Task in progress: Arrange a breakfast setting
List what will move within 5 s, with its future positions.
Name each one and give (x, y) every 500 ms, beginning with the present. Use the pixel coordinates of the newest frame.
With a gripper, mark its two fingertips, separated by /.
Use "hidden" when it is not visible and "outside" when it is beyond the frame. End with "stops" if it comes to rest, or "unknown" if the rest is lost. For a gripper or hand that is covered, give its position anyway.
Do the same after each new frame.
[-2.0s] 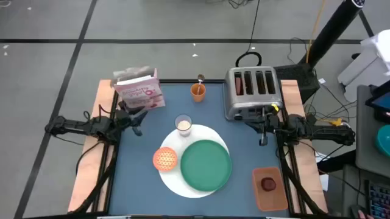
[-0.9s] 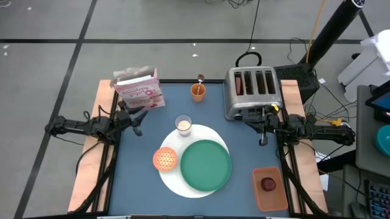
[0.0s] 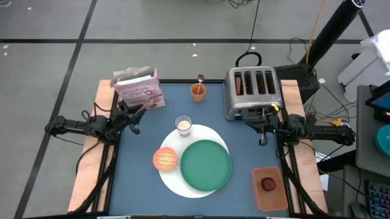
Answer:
robot's left gripper: (143, 105)/(145, 109) (141, 102)/(145, 108) (144, 102)/(145, 110) (149, 88)/(154, 99) (145, 71)/(154, 80) (141, 67)/(151, 76) (140, 71)/(149, 79) (143, 78)/(151, 87) (143, 79)/(149, 85) (145, 83)/(148, 86) (147, 83)/(147, 84)

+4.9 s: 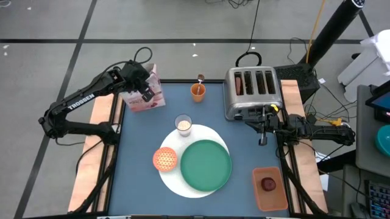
pink cereal box: (140, 89) (140, 88) (141, 86) (150, 82) (159, 77) (170, 72) (189, 80) (200, 89) (205, 94) stops
robot's left gripper: (146, 83)/(147, 84) (146, 83)/(146, 83) (143, 81)/(143, 81) (148, 79)/(148, 79) (152, 75)/(152, 75) (157, 70)/(157, 70) (175, 78)/(175, 78) (183, 86)/(183, 86) (187, 90)/(187, 90) stops
robot's right gripper: (244, 124)/(244, 124) (244, 124)/(244, 124) (246, 122)/(246, 120) (251, 117)/(251, 109) (254, 115)/(254, 104) (249, 113)/(251, 101) (240, 113)/(243, 101) (235, 119)/(236, 105) (225, 121)/(226, 106) (215, 121)/(216, 105) (213, 118)/(214, 107)

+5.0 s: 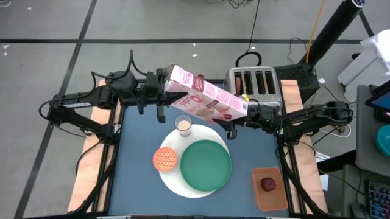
pink cereal box: (205, 95) (205, 95) (202, 97) (200, 99) (197, 101) (194, 119) (191, 141) (193, 142) (195, 141) (197, 140) (193, 139)
robot's left gripper: (187, 93)/(187, 93) (187, 92)/(187, 93) (183, 91)/(184, 99) (168, 91)/(169, 99) (147, 97)/(147, 105) (145, 108)/(144, 115) (147, 112)/(147, 118) stops
robot's right gripper: (213, 118)/(214, 107) (213, 118)/(214, 107) (213, 118)/(214, 108) (213, 118)/(214, 108) (212, 123)/(212, 113) (212, 135)/(210, 125) (213, 149)/(210, 140) (217, 151)/(214, 141) (219, 151)/(216, 141) (222, 149)/(218, 139) (220, 148)/(217, 138)

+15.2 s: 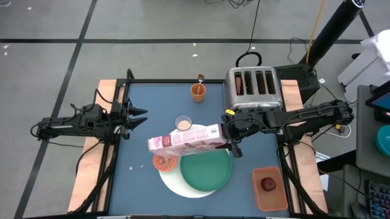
pink cereal box: (186, 141) (186, 141) (186, 141) (186, 141) (186, 141) (186, 142) (186, 141) (186, 141) (186, 140) (185, 137) (185, 127)
robot's right gripper: (215, 147)/(212, 138) (214, 147)/(212, 137) (215, 147)/(212, 137) (215, 147)/(212, 137) (215, 147)/(212, 137) (215, 147)/(212, 138) (215, 147)/(212, 137) (216, 147)/(213, 137) (215, 147)/(212, 137) (214, 144)/(211, 134) (213, 135)/(210, 123)

